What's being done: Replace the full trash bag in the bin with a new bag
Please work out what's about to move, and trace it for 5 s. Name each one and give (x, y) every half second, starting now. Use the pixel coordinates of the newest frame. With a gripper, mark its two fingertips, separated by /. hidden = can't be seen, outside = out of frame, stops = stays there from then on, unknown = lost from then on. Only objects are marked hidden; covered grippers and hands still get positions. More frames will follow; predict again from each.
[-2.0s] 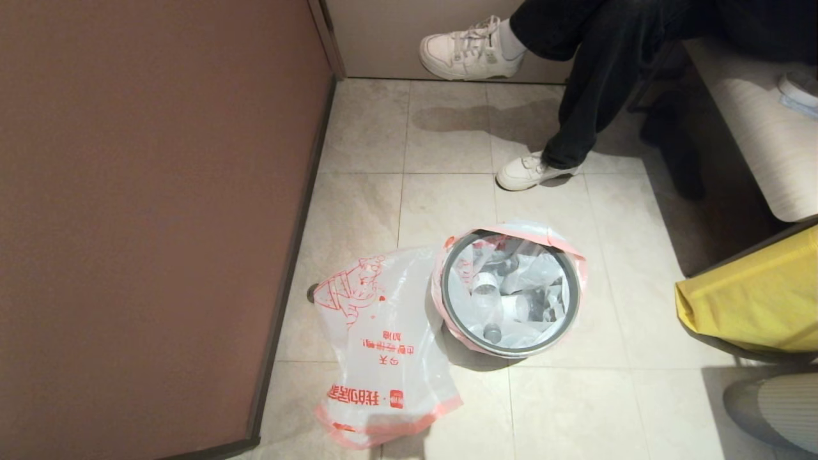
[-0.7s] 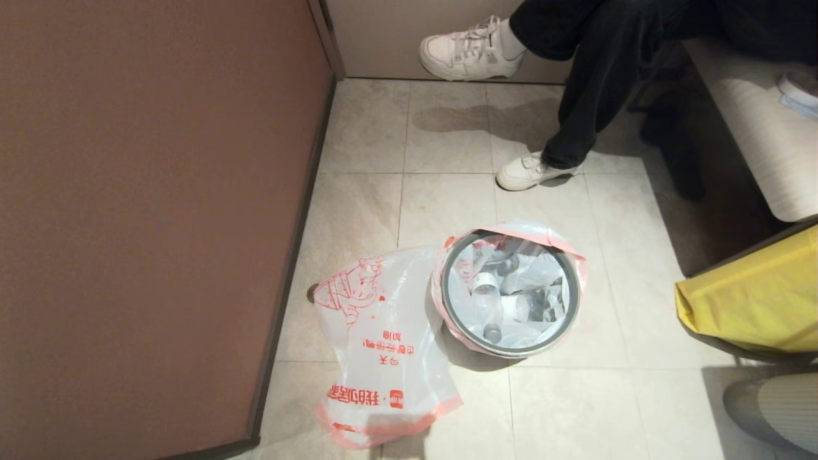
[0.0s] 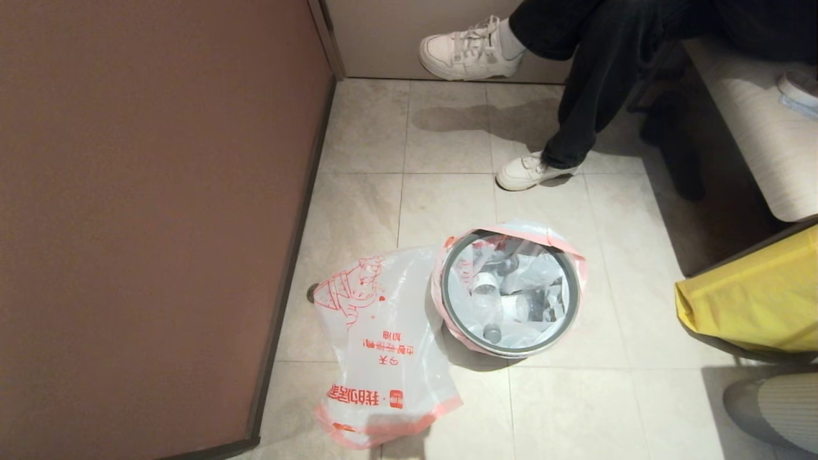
robot's right gripper: outside outside outside outside (764, 346)/(765, 346) (668, 315)/(670, 315) (607, 306)/(608, 306) (582, 299)/(594, 298) (562, 296)/(601, 292) (574, 291)/(575, 291) (572, 290)/(573, 290)

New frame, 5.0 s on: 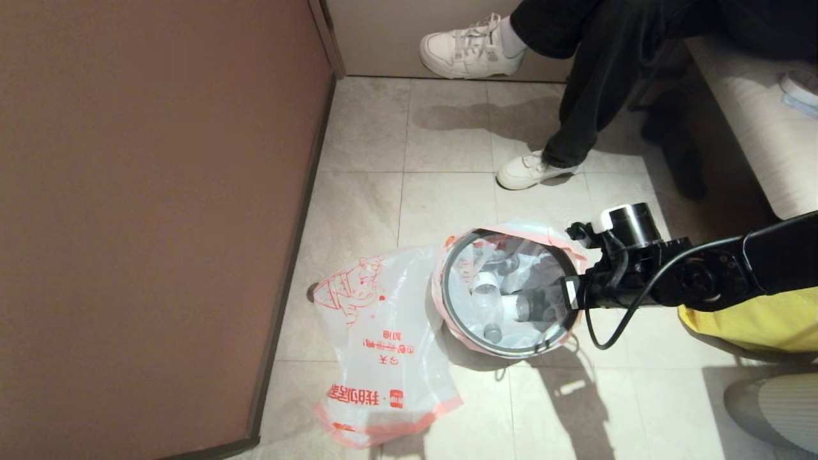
gray plastic bin ring: (509, 293) (509, 293) (509, 293) (508, 293) (505, 296) (508, 295) (512, 291) (515, 284) (515, 287) (519, 301) (515, 308)
robot's right gripper: (572, 290)/(573, 290) (558, 290)/(588, 285) (549, 289)/(593, 283) (563, 282)/(574, 281) (570, 282)/(572, 281) (575, 277)/(577, 277) (577, 269)/(579, 269) (582, 261)/(584, 261) (582, 271)/(585, 271) (587, 287)/(592, 286) (570, 293)/(609, 292)

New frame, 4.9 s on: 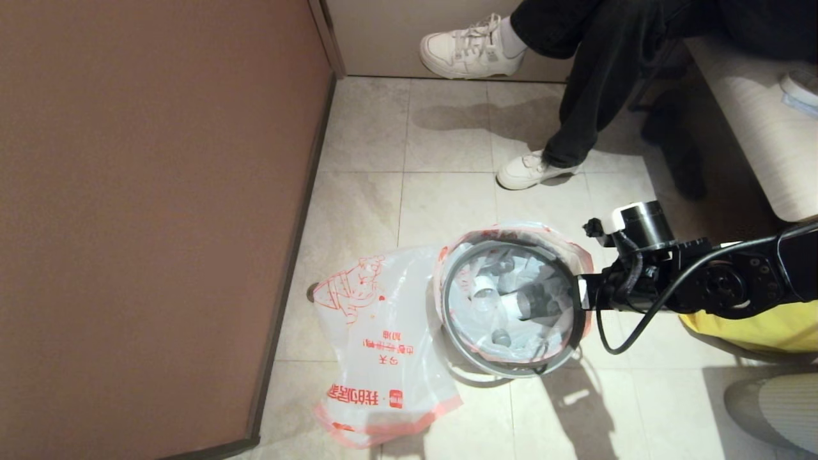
gray plastic bin ring: (515, 308) (514, 309) (511, 309) (508, 310) (499, 323) (505, 324) (534, 322) (609, 305) (684, 287) (704, 294) (667, 332)
robot's right gripper: (571, 291)/(607, 289) (561, 314)/(612, 316) (549, 326)/(606, 335) (556, 328)/(586, 333) (570, 331)/(572, 332) (575, 329)/(578, 329) (608, 323)/(611, 323) (685, 321)/(689, 322) (783, 302)/(786, 304) (795, 309)/(798, 310) (738, 336)/(740, 337)

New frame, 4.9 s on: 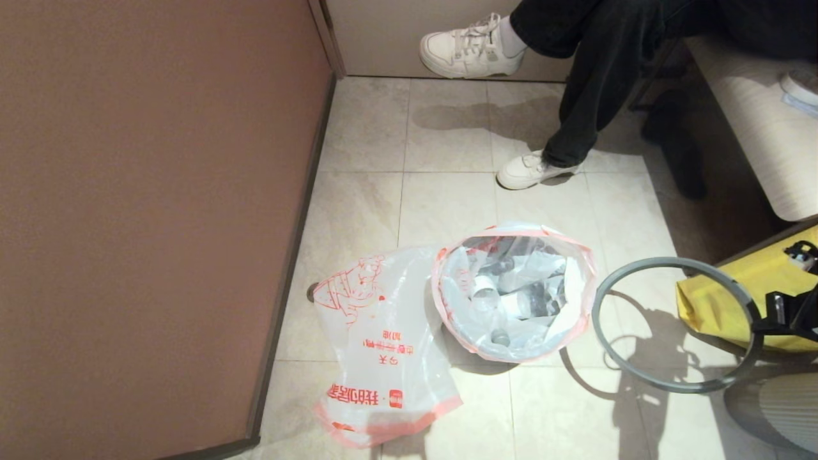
gray plastic bin ring: (677, 325) (638, 352) (612, 363) (586, 372) (575, 375) stops
robot's right gripper: (755, 328)/(757, 329) (701, 348)/(703, 348) (671, 353)/(673, 353) (659, 360)/(662, 360) (657, 375)/(683, 375) (683, 381)/(706, 383) (669, 358)/(670, 358) (624, 281)/(625, 281) (588, 272)/(604, 267) (569, 264)/(601, 254) (565, 266)/(587, 259)

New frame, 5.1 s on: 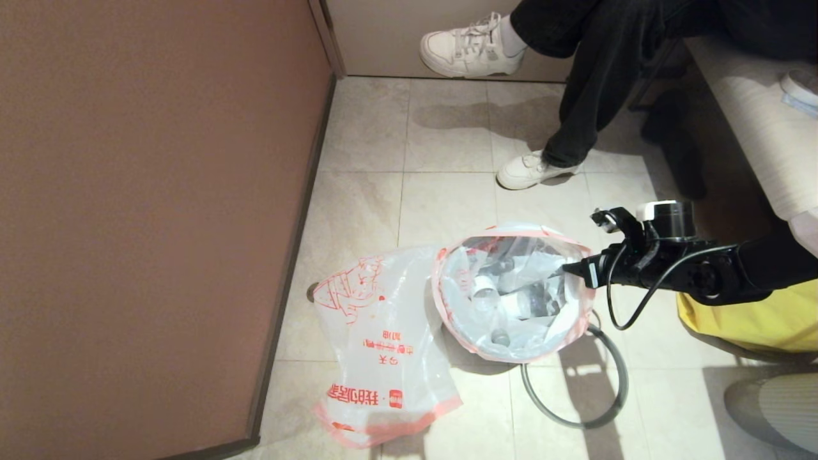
filled white and red trash bag: (513, 293) (512, 289) (511, 288) (510, 289) (509, 282) (514, 262) (531, 224) (576, 170) (635, 133) (663, 153) (690, 172)
robot's right gripper: (565, 265)/(585, 259) (575, 251)/(575, 251) (571, 261)/(572, 261) (557, 248)/(558, 248) (544, 234)/(544, 235) (541, 186)/(541, 187) (548, 112)/(548, 114) outside outside outside (774, 66)/(774, 68)

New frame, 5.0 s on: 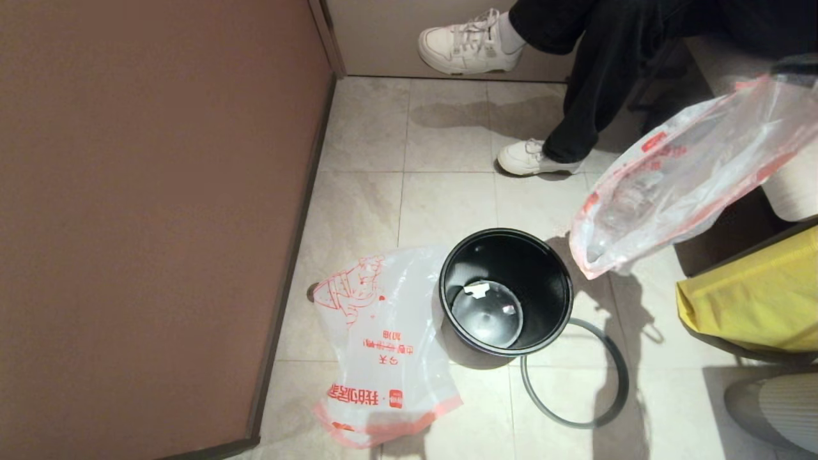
filled white and red trash bag: (690, 172) (658, 243) (647, 272) (649, 286) (653, 301) (656, 312) stops
robot's right gripper: (774, 66)/(774, 68) (709, 176)/(709, 177) (695, 229)/(695, 230) (689, 239)/(699, 262) (705, 270)/(731, 308) (720, 298)/(762, 342) (733, 338)/(736, 340) (756, 372)/(757, 373) outside outside outside

